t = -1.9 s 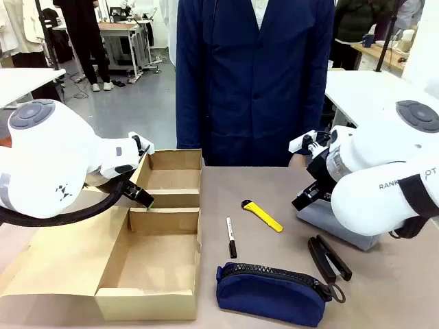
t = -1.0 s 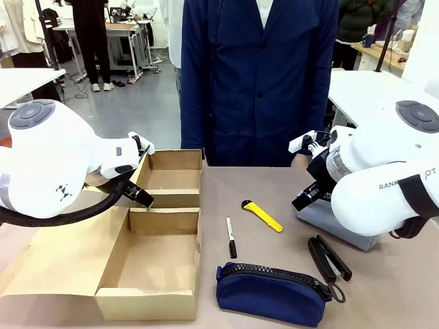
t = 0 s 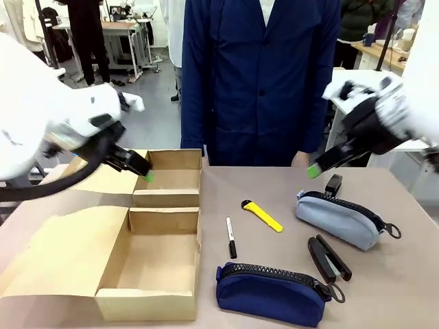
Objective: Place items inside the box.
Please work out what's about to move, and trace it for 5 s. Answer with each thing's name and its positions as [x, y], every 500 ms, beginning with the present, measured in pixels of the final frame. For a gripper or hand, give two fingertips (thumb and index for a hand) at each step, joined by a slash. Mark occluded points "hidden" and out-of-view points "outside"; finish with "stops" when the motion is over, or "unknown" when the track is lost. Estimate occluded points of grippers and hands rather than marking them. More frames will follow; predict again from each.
navy blue pencil case: [273, 293] [273, 293] [273, 293] [273, 293] [273, 293] [273, 293] [251, 264] [216, 214] [180, 165] [160, 163] [160, 175]
hand on the left: [209, 169]/[204, 178] [209, 169]/[204, 178] [211, 169]/[205, 178] [213, 169]/[207, 178] [247, 158]/[247, 169] [291, 226]/[297, 247] [279, 238]/[285, 260] [230, 198]/[229, 217] [181, 158]/[174, 173] [158, 162]/[147, 169] [165, 171]/[154, 178]
robot's left gripper: [148, 179]/[121, 168] [45, 126]/[33, 146] outside outside stops
robot's right gripper: [329, 166]/[305, 175] outside outside outside outside outside outside outside outside [425, 159]/[404, 159] [398, 151]/[378, 164]

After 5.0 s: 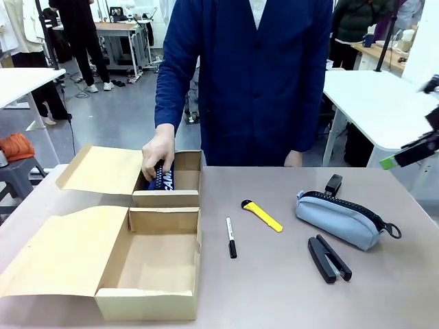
light blue pencil case: [341, 219] [341, 219] [341, 219] [341, 219] [341, 219] [342, 218] [344, 215] [346, 213] [396, 180] [424, 177] [407, 181]
small black stapler: [332, 188] [332, 188] [332, 188] [332, 188] [332, 188] [332, 188] [332, 188] [332, 188] [332, 188] [332, 188] [317, 178]
hand on the left: [165, 171]/[154, 178] [167, 186]/[154, 188] [193, 160]/[185, 163] [193, 150]/[188, 157] outside outside outside outside outside [207, 167]/[202, 174] [218, 165]/[212, 173]
hand on the right: [285, 168]/[290, 176] [282, 168]/[287, 176] [278, 168]/[284, 176] [274, 168]/[280, 176] [277, 168]/[283, 177] [278, 169]/[284, 177] [276, 168]/[282, 176] [280, 166]/[286, 173] [298, 159]/[305, 164] [324, 191]/[333, 197] [316, 179]/[327, 188]
robot's right gripper: [398, 151]/[378, 164] [370, 162]/[351, 181] [351, 180]/[335, 199] [345, 187]/[329, 204] [346, 208]/[333, 225] [342, 215]/[338, 220] [343, 213]/[340, 217] [344, 211]/[343, 212] [402, 179]/[400, 180] [437, 182]/[435, 183] [417, 181]/[415, 182]

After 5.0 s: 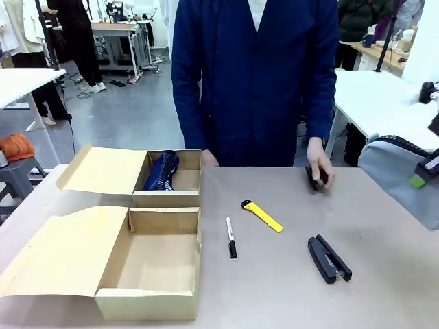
light blue pencil case: [407, 181] [430, 178] [403, 188] [309, 202] [269, 212] [214, 228] [142, 242] [141, 252] [142, 256] stops
small black stapler: [317, 178] [265, 147] [222, 142] [189, 169] [183, 178] [185, 178] hidden hidden hidden hidden hidden
hand on the left: [218, 165]/[212, 173] [255, 135]/[250, 159] [230, 136]/[220, 155] [195, 165]/[186, 171] [191, 178]/[186, 183] [203, 151]/[195, 151] outside outside outside outside outside
hand on the right: [316, 179]/[327, 188] [267, 144]/[269, 157] [259, 123]/[253, 146] [280, 154]/[283, 165] outside [286, 166]/[292, 173] [282, 167]/[287, 175] outside outside outside outside
robot's right gripper: [417, 181]/[415, 182] outside [411, 193]/[409, 193] [308, 201]/[305, 201] [256, 218]/[253, 218] [224, 223]/[221, 223] [140, 232]/[137, 231] [145, 241]/[143, 240] [145, 251]/[143, 251] [149, 257]/[142, 257] [156, 261]/[137, 259]

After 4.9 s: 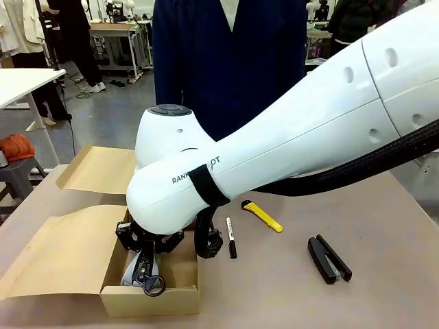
white marker with black cap: [231, 238] [231, 238] [231, 238] [232, 238] hidden hidden [175, 172] [175, 176] [176, 180] stops
hand on the left: outside outside [246, 204]/[235, 212] [241, 233]/[230, 238] [231, 205]/[221, 209] [205, 156]/[198, 164] [188, 157]/[180, 167] [191, 158]/[179, 167] [219, 141]/[217, 149] outside outside
hand on the right: outside outside outside [303, 169]/[309, 177] [300, 169]/[306, 177] [296, 169]/[302, 178] [296, 169]/[301, 178] [294, 169]/[299, 178] [289, 169]/[295, 178] [282, 168]/[288, 177] [274, 167]/[281, 176]
robot's right gripper: [160, 259]/[132, 257] [163, 258]/[129, 255] [167, 250]/[127, 245] [208, 221]/[163, 209] [223, 228]/[176, 217] [221, 225]/[174, 212] [290, 186]/[258, 152] outside outside outside outside

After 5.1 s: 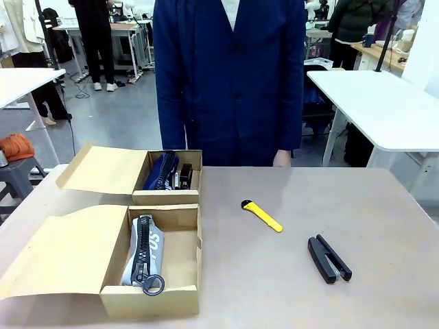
yellow utility knife: [262, 215] [262, 215] [262, 215] [262, 215] [262, 215] [246, 199] [192, 151] [179, 165] [178, 173] [178, 177] [178, 179]
hand on the left: outside outside outside [257, 168]/[261, 180] [265, 191]/[271, 204] [258, 200]/[264, 215] [202, 153]/[201, 165] [191, 164]/[181, 174] [193, 167]/[180, 178] [199, 158]/[181, 168] [215, 155]/[207, 162]
hand on the right: [273, 167]/[279, 175] [275, 169]/[281, 177] [276, 169]/[282, 177] [287, 169]/[292, 177] [292, 168]/[297, 176] [292, 168]/[297, 176] [289, 169]/[295, 178] [287, 169]/[293, 178] [285, 169]/[292, 178] [284, 169]/[290, 178] [277, 169]/[283, 178]
robot's right gripper: outside [438, 200]/[417, 164] [381, 221]/[341, 208] [390, 223]/[351, 232] [380, 230]/[348, 228] outside [407, 223]/[382, 202] [334, 259]/[297, 265] [348, 251]/[312, 259] [347, 261]/[312, 266] [338, 267]/[321, 269]

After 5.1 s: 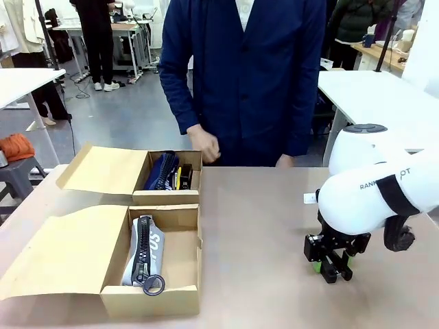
large black stapler: [330, 259] [331, 256] [334, 248] [341, 242] [344, 244] [337, 238] [331, 231] [328, 229] [333, 233] [338, 236] [309, 228]
smaller cardboard box with lid: [137, 176] [137, 176] [137, 176] [137, 176] [137, 175] [138, 172] [139, 170] [144, 169] [156, 172] [168, 175] [168, 178]
hand on the left: [219, 154]/[214, 160] outside outside outside outside outside outside [137, 126]/[137, 138] [168, 136]/[164, 141] [200, 145]/[191, 145] [202, 150]/[193, 151]
hand on the right: [276, 169]/[282, 178] [274, 167]/[280, 175] [277, 167]/[283, 175] [280, 168]/[286, 176] [257, 166]/[262, 177] [201, 163]/[202, 181] [146, 160]/[143, 185] [126, 159]/[123, 186] [161, 164]/[160, 184] [195, 169]/[198, 182] [193, 174]/[198, 186]
robot's right gripper: [332, 268]/[326, 269] [335, 262]/[319, 264] [333, 256]/[318, 256] [347, 253]/[325, 245] [342, 253]/[319, 245] [233, 237]/[211, 232] [234, 211]/[215, 206] [316, 229]/[296, 220] [316, 229]/[296, 220] [316, 229]/[296, 220] [314, 237]/[294, 228]

